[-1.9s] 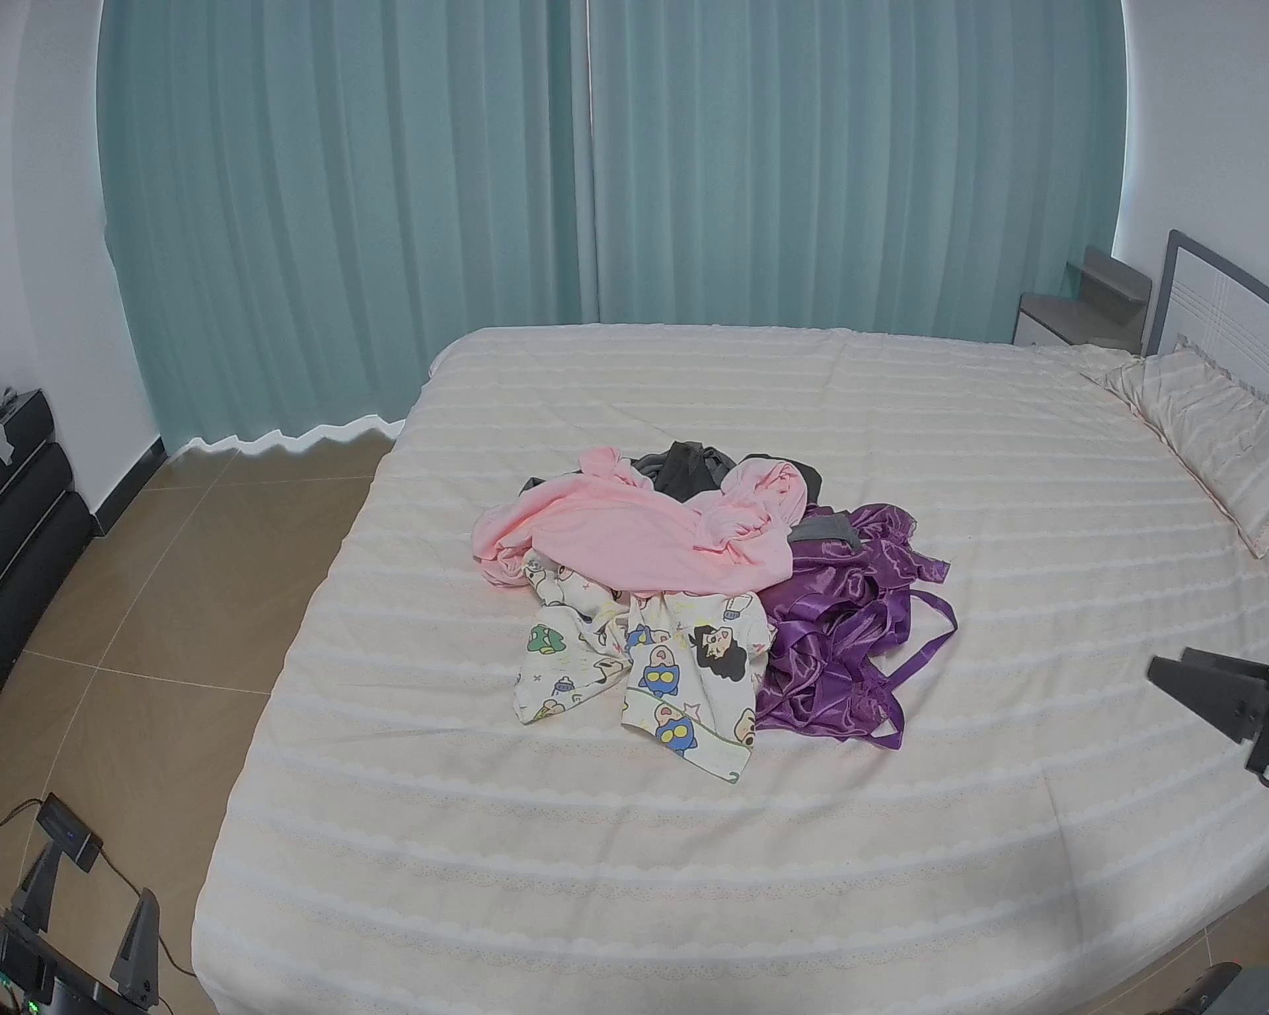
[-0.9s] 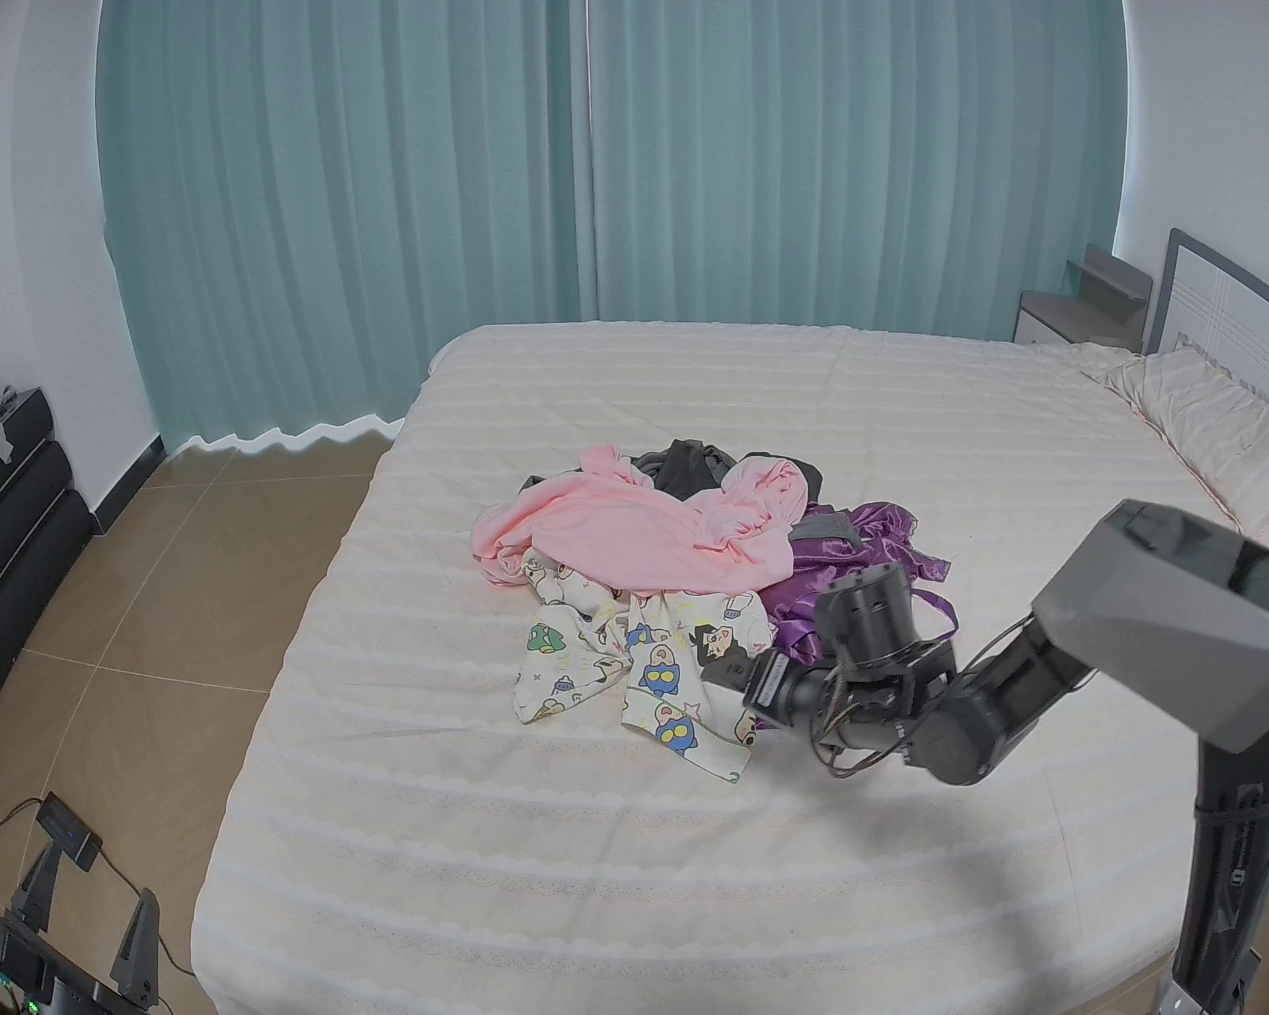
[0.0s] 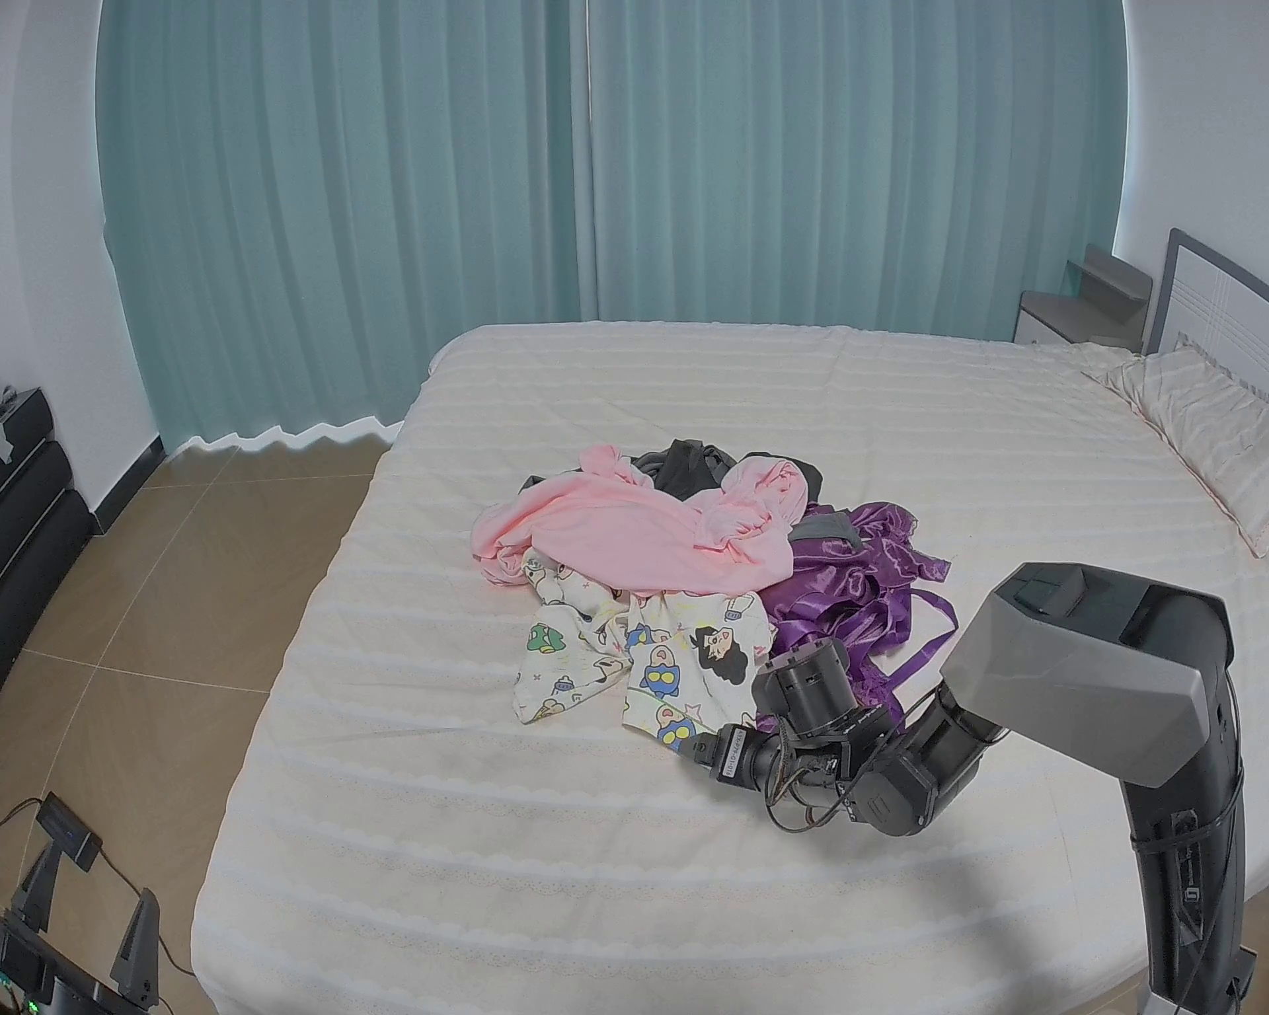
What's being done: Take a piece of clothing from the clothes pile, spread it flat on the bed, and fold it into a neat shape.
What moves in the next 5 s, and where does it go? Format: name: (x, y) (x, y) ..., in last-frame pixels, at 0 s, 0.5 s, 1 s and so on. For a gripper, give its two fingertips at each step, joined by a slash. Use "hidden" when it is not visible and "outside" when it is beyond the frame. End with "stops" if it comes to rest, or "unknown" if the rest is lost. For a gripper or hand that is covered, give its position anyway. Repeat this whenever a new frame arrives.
white cartoon-print pajama shirt: (642, 658) (642, 658) (640, 658) (640, 659) (648, 667) (659, 674) (684, 678) (714, 677) (741, 672) (757, 666) (767, 651)
robot's left gripper: (59, 845)/(147, 891) (59, 845)/(147, 891) (59, 845)/(147, 891) (59, 845)/(147, 891) (59, 844)/(148, 892) (5, 768)/(84, 828) (169, 717)/(259, 791) (399, 709)/(501, 759) (527, 732)/(630, 762) (550, 714)/(647, 733) (545, 693)/(635, 706)
robot's right gripper: (688, 746)/(771, 769) (652, 712)/(733, 737) (687, 724)/(692, 725) (693, 729)/(697, 731) (741, 757)/(745, 758) (781, 764)/(785, 764) (848, 711)/(850, 711) (905, 660)/(905, 660) (937, 555)/(937, 557) (948, 483)/(947, 486) (962, 409)/(961, 413)

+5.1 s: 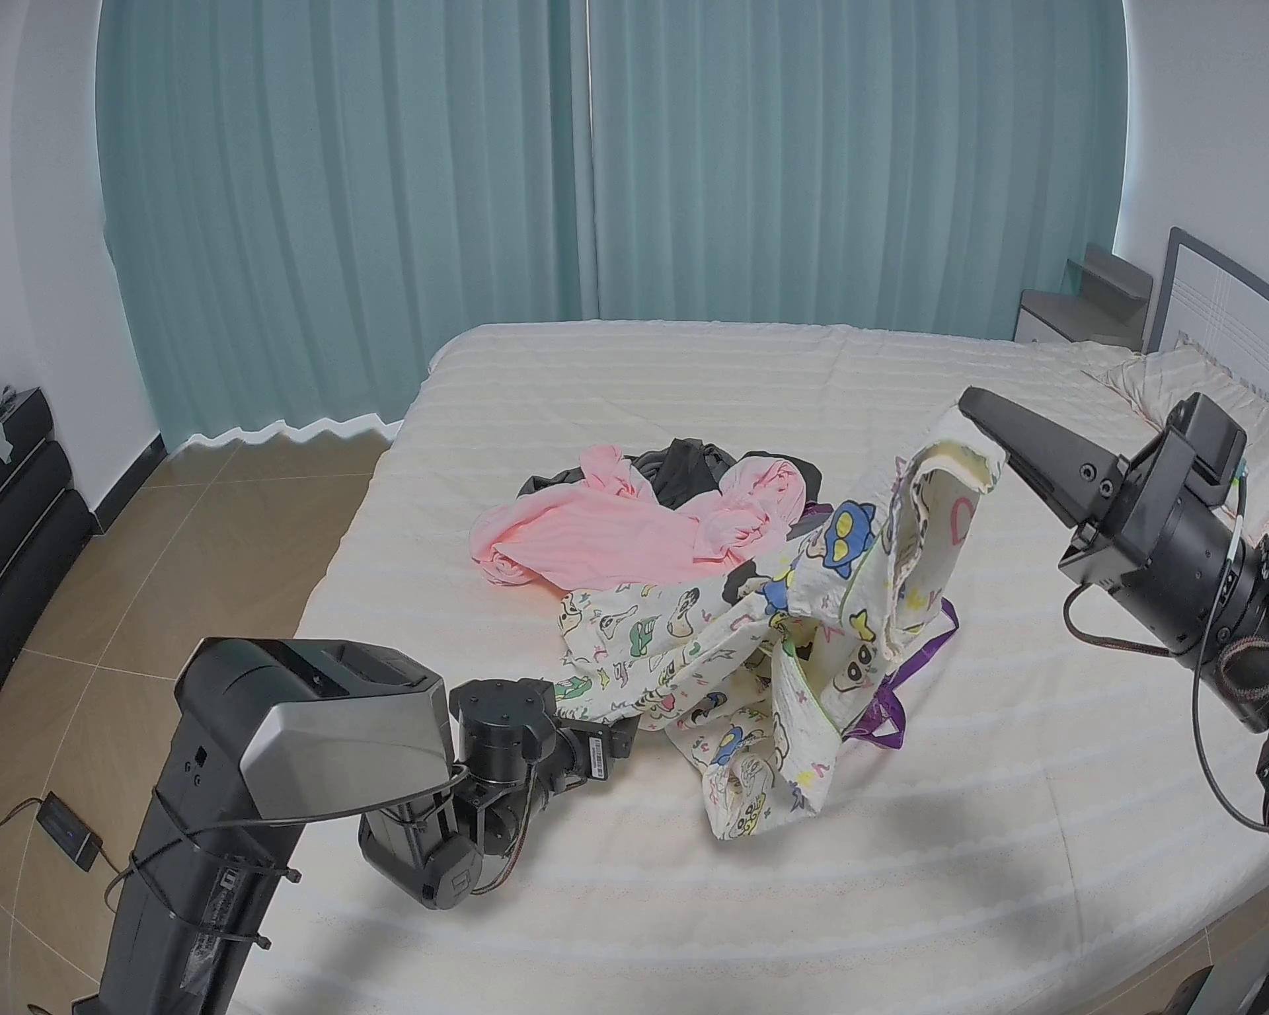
white cartoon-print pajama shirt: (769, 648) (763, 674) (744, 688) (725, 701) (711, 717) (704, 735) (696, 747) (684, 733) (672, 720) (659, 723) (648, 732)
robot's left gripper: (541, 693)/(630, 704) (542, 718)/(546, 718) (487, 630)/(490, 629) (460, 508)/(465, 506) (465, 606)/(470, 605) (510, 662)/(515, 661) (506, 665)/(510, 664) (514, 656)/(518, 655) (525, 660)/(530, 659) stops
robot's right gripper: (969, 398)/(969, 402) (961, 446)/(961, 450) (940, 504)/(942, 507) (970, 380)/(970, 385) (927, 565)/(928, 569) (885, 606)/(886, 609) (888, 612)/(889, 615) (895, 605)/(896, 608) stops

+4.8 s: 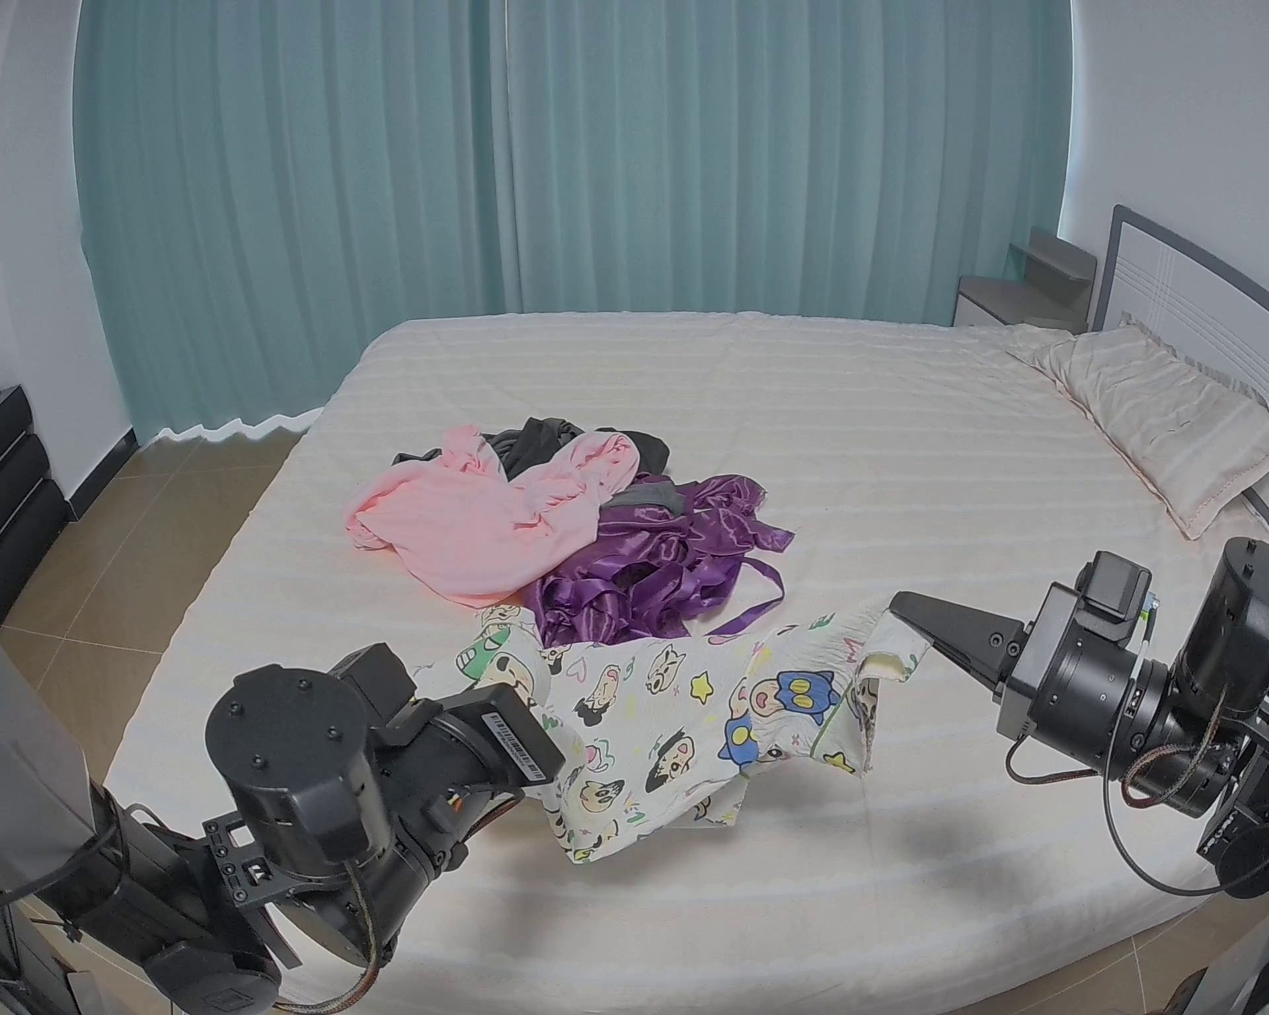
white cartoon-print pajama shirt: (650, 728) (644, 737) (644, 744) (645, 747) (647, 750) (649, 751) (655, 754) (668, 762) (686, 764) (688, 771) (659, 716)
robot's left gripper: (524, 656)/(529, 655) (524, 655)/(529, 654) (523, 654)/(528, 652) (523, 653)/(528, 651) (524, 652)/(528, 650) (524, 652)/(528, 650) (509, 635)/(513, 634) (470, 625)/(475, 623) (374, 604)/(379, 602) (221, 523)/(225, 521) (173, 453)/(177, 450)
robot's right gripper: (899, 602)/(900, 606) (898, 602)/(900, 606) (899, 600)/(900, 604) (900, 600)/(901, 604) (901, 600)/(902, 603) (902, 599)/(903, 603) (910, 587)/(911, 591) (957, 598)/(958, 601) (1041, 594)/(1038, 596) (1188, 525)/(1181, 525) (1159, 267)/(1154, 273)

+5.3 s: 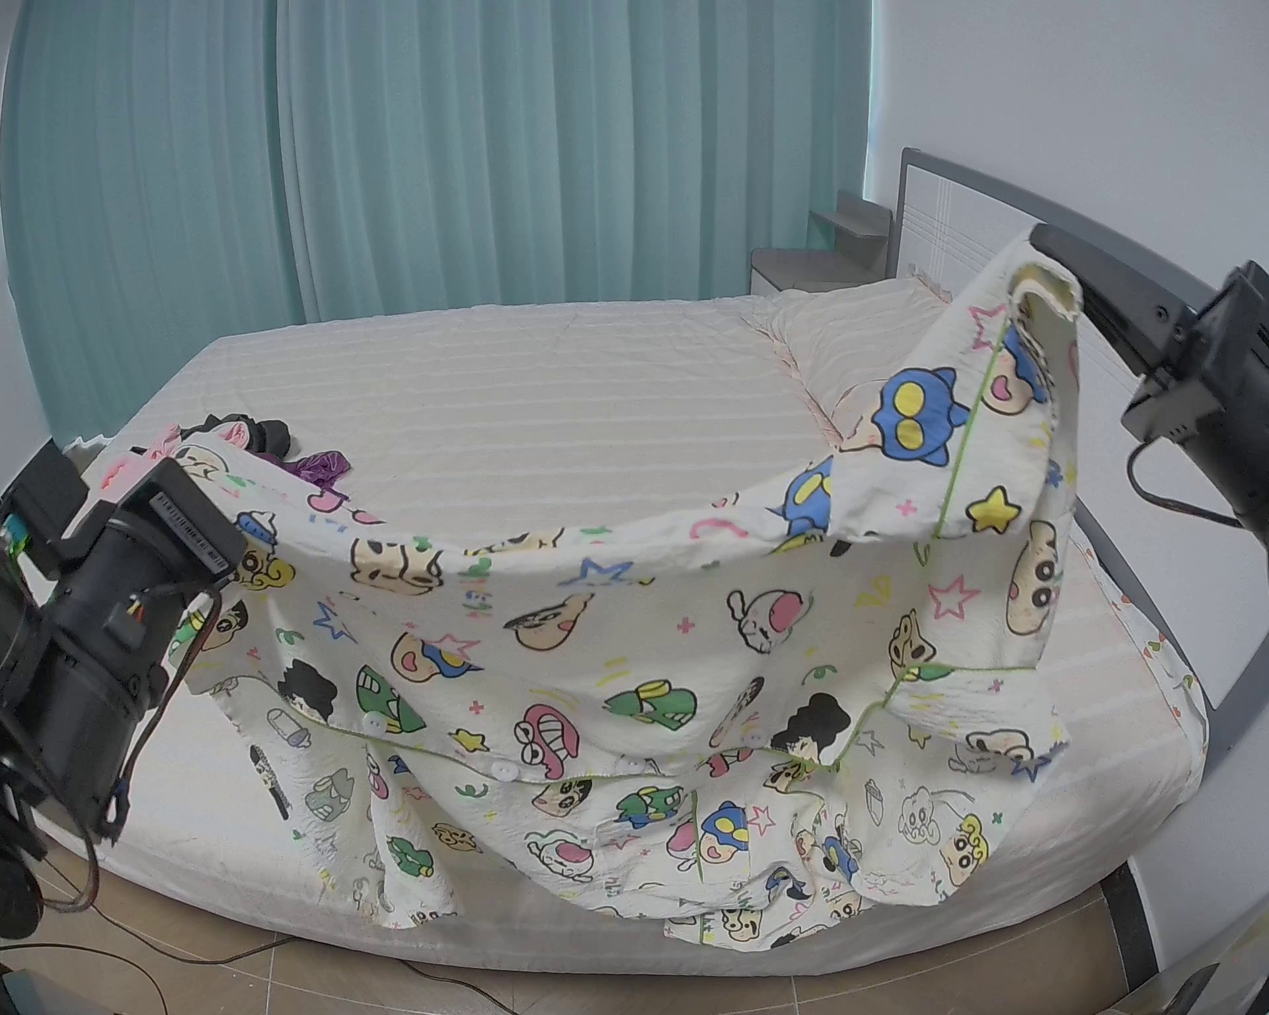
white cartoon-print pajama shirt: (644, 694) (638, 654) (642, 668) (638, 710) (632, 747) (630, 767) (629, 771) (625, 782) (621, 795) stops
robot's left gripper: (212, 448)/(216, 445) (291, 438)/(295, 435) (335, 480)/(338, 478) (359, 517)/(363, 515) (378, 570)/(381, 568) (392, 592)/(395, 590) (401, 595)/(404, 593) (379, 598)/(421, 568) (321, 585)/(377, 530) (316, 589)/(372, 528) (318, 624)/(373, 544)
robot's right gripper: (1035, 230)/(1033, 235) (909, 273)/(911, 277) (881, 323)/(883, 327) (855, 369)/(858, 373) (827, 431)/(829, 434) (827, 456)/(829, 459) (829, 476)/(831, 479) (796, 479)/(835, 521) (814, 507)/(865, 565) (853, 548)/(908, 604) (901, 662)/(957, 699)

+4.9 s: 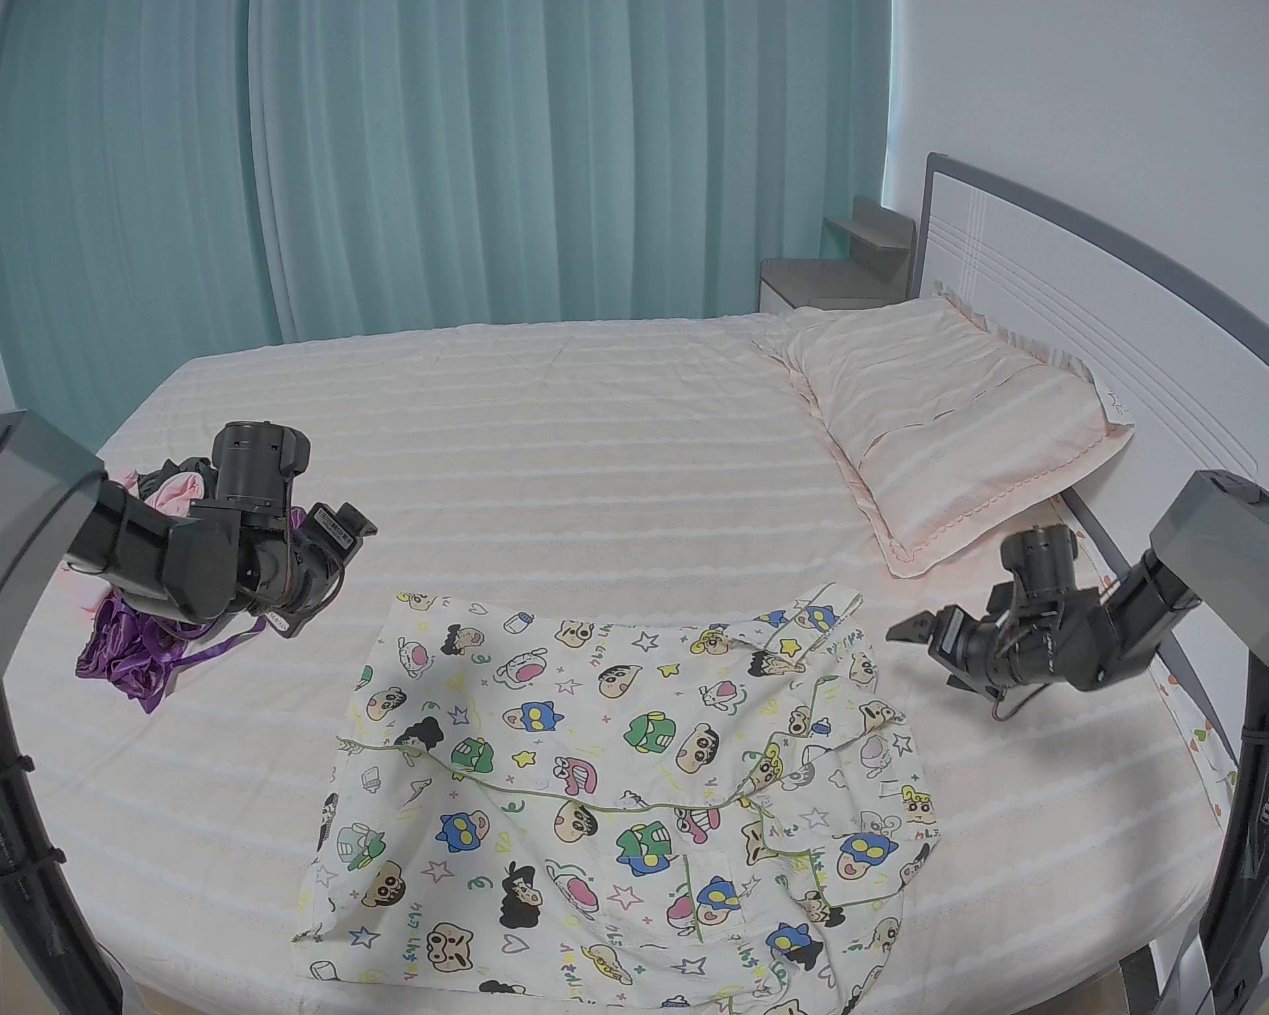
robot's left gripper: (315, 609)/(372, 535) (351, 697)/(399, 593) (348, 698)/(395, 589) (348, 698)/(395, 590) (347, 698)/(394, 589) (347, 698)/(394, 590) (348, 698)/(395, 590) (348, 697)/(395, 589) (347, 697)/(395, 589) (357, 693)/(403, 581) (368, 687)/(405, 568)
robot's right gripper: (891, 635)/(949, 678) (903, 745)/(953, 756) (872, 754)/(919, 762) (926, 750)/(928, 750) (968, 730)/(970, 730) (946, 730)/(977, 743) (891, 749)/(923, 757) (944, 727)/(946, 727) (940, 712)/(973, 724) (960, 609)/(1008, 641) (820, 586)/(873, 641)

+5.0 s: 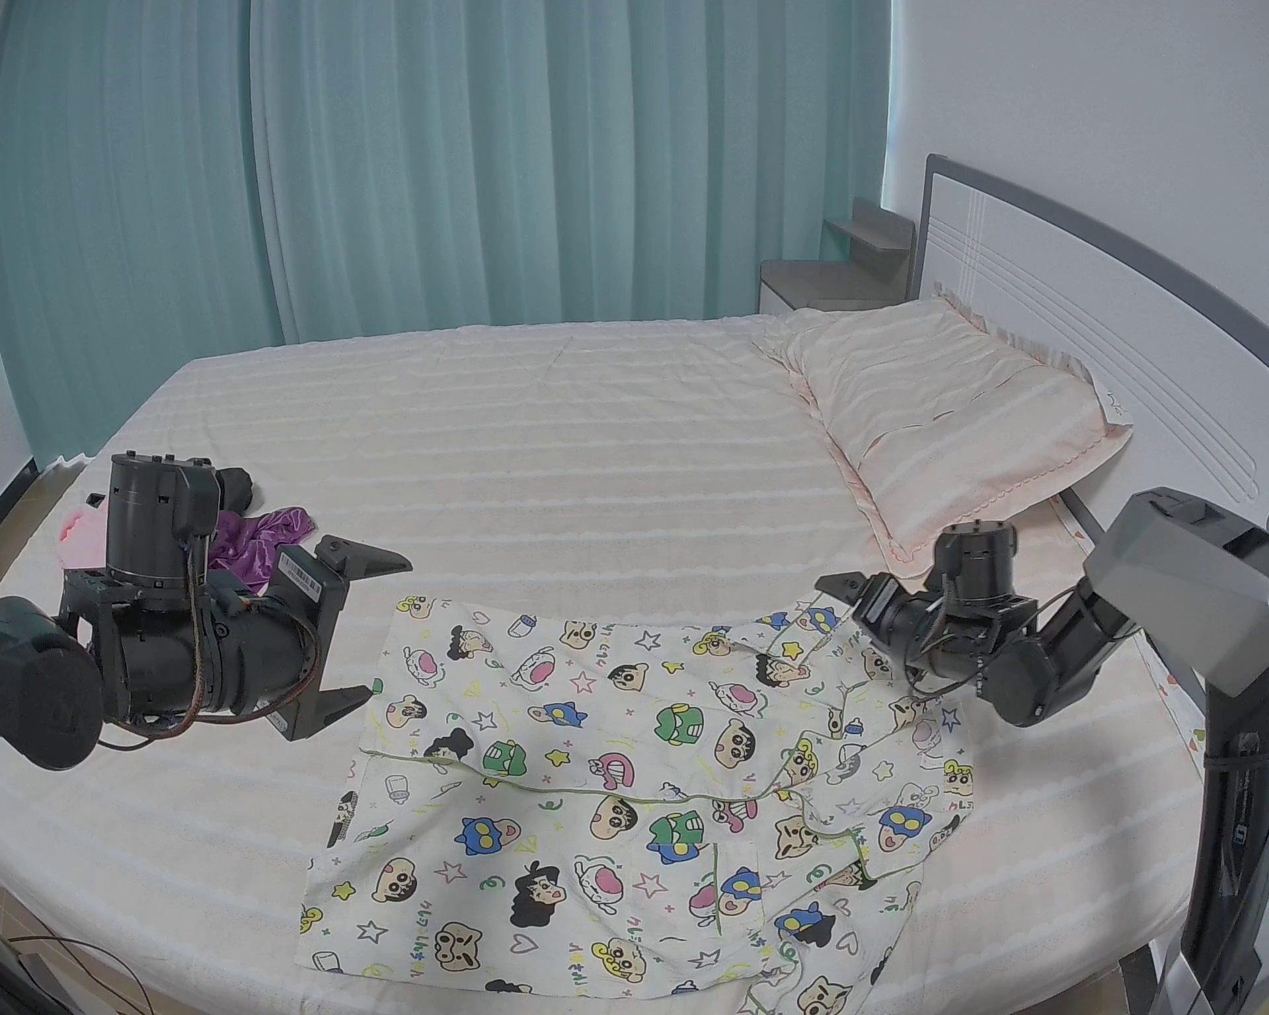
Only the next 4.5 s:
robot's left gripper: (368, 687)/(405, 568) (385, 708)/(419, 586) stops
robot's right gripper: (820, 586)/(873, 641) (763, 624)/(821, 677) (738, 618)/(798, 669) (761, 603)/(824, 655) (725, 629)/(789, 676) (699, 493)/(754, 548) (766, 512)/(824, 559) (785, 570)/(849, 600) (806, 586)/(828, 596) (830, 549)/(832, 550)

